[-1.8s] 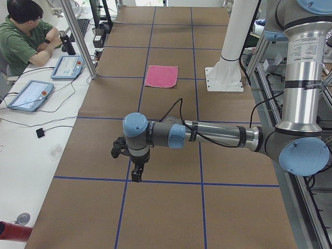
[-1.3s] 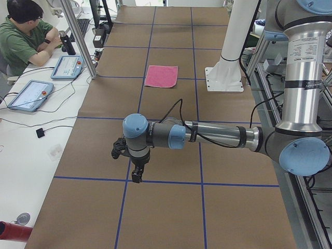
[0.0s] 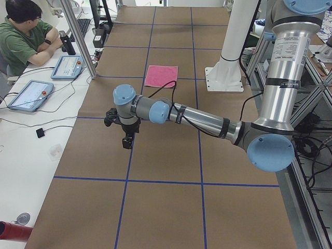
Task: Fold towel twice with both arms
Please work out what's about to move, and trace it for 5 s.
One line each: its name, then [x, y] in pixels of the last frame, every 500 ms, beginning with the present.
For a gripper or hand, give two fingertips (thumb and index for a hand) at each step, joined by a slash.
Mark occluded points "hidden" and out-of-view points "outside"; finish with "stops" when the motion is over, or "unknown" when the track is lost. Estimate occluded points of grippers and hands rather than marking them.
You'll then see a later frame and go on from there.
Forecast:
human hand on the right: [40, 46]/[38, 51] [40, 46]/[38, 51] [40, 46]/[38, 51] [40, 46]/[38, 51] [40, 46]/[38, 51] [40, 46]/[38, 51] [40, 46]/[38, 51] [40, 46]/[37, 51] [39, 46]/[37, 50] [39, 45]/[37, 50] [45, 40]/[46, 44]
robot's left gripper: [130, 148]/[137, 133] [135, 117]/[138, 103] [143, 101]/[142, 88] [154, 90]/[150, 79] [165, 86]/[160, 75] [173, 87]/[169, 77] [173, 87]/[170, 78] [172, 87]/[170, 80] [172, 87]/[170, 81] stops
robot's right gripper: [162, 5]/[162, 1] [159, 5]/[159, 3] [153, 9]/[156, 7] [151, 21]/[154, 19] [153, 32]/[157, 31] [157, 40]/[161, 40] [161, 46]/[165, 45] [162, 47]/[166, 46] stops

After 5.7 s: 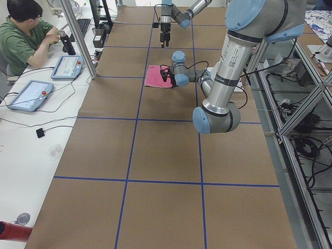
human hand on the left: [53, 35]/[60, 34] [54, 37]/[61, 37] [55, 40]/[61, 39] [56, 41]/[62, 39] stops
human hand on the right: [53, 33]/[59, 35] [45, 41]/[46, 44] [39, 46]/[37, 50] stops
robot's right gripper: [163, 48]/[167, 47] [163, 48]/[167, 47] [163, 48]/[167, 47] [164, 49]/[168, 48] [165, 54]/[169, 53] [169, 61]/[173, 59] [172, 65]/[176, 62] [174, 66]/[178, 63] [175, 67]/[178, 65] stops

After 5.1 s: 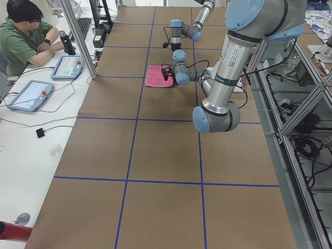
pink and grey towel: [161, 76] [160, 75] [158, 75] [156, 75] [155, 75] stops
human hand on the left: [57, 42]/[63, 41] [56, 42]/[63, 40] [52, 42]/[58, 41] [40, 45]/[46, 46] [27, 48]/[33, 51] [21, 50]/[26, 54] [20, 52]/[26, 56] [20, 54]/[25, 58] stops
human hand on the right: [40, 47]/[37, 51] [40, 47]/[37, 52] [37, 48]/[35, 54] [28, 52]/[26, 59] [19, 57]/[17, 64] [14, 60]/[13, 68] [15, 61]/[14, 69] stops
robot's left gripper: [174, 84]/[174, 84] [174, 82]/[174, 81] [168, 76]/[168, 76] [163, 76]/[163, 76] [160, 75]/[160, 75] [157, 76]/[157, 76] [156, 78]/[156, 77] [155, 78]/[155, 78] stops
robot's right gripper: [176, 68]/[176, 67] [176, 67]/[176, 67] [172, 64]/[172, 64] [166, 59]/[166, 59] [161, 57]/[161, 57] [157, 59]/[157, 59] [156, 59]/[156, 59] [155, 60]/[155, 60] stops

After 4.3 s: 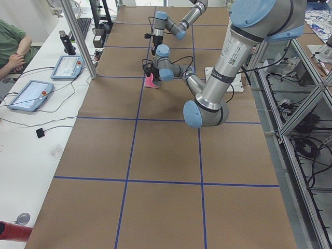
robot's left gripper: [154, 79]/[154, 79] [153, 80]/[153, 80] [153, 81]/[152, 78] [153, 83]/[148, 74] [153, 83]/[148, 73] [154, 85]/[149, 75] [157, 85]/[152, 75] [157, 83]/[152, 74] [156, 84]/[151, 74] [153, 82]/[148, 73] [148, 81]/[143, 72]
robot's right gripper: [155, 61]/[155, 61] [154, 61]/[154, 61] [153, 61]/[155, 61] [151, 60]/[156, 59] [150, 59]/[155, 58] [148, 57]/[153, 56] [147, 56]/[153, 55] [147, 56]/[152, 55] stops

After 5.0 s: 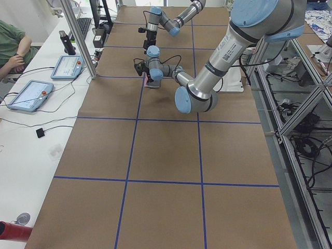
robot's left gripper: [149, 81]/[144, 72] [144, 82]/[139, 72] [137, 78]/[132, 68] [133, 76]/[128, 65] stops
robot's right gripper: [145, 55]/[151, 54] [144, 53]/[150, 52] [144, 52]/[149, 51] [147, 54]/[152, 54] [154, 62]/[159, 61] [155, 65]/[160, 63] [156, 65]/[160, 63] [155, 66]/[159, 63] stops

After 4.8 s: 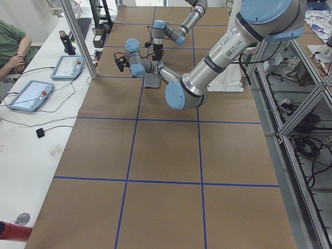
pink and grey towel: [153, 77] [153, 77] [153, 76] [153, 72] [157, 72] [164, 73] [171, 74] [173, 76] stops
robot's right gripper: [155, 68]/[158, 65] [156, 68]/[157, 67] [156, 66]/[156, 66] [153, 58]/[153, 58] [156, 57]/[156, 57] [167, 60]/[167, 60] [178, 66]/[178, 66] [181, 70]/[182, 69] [170, 63]/[176, 62] [158, 54]/[164, 53] [151, 47]/[157, 47]

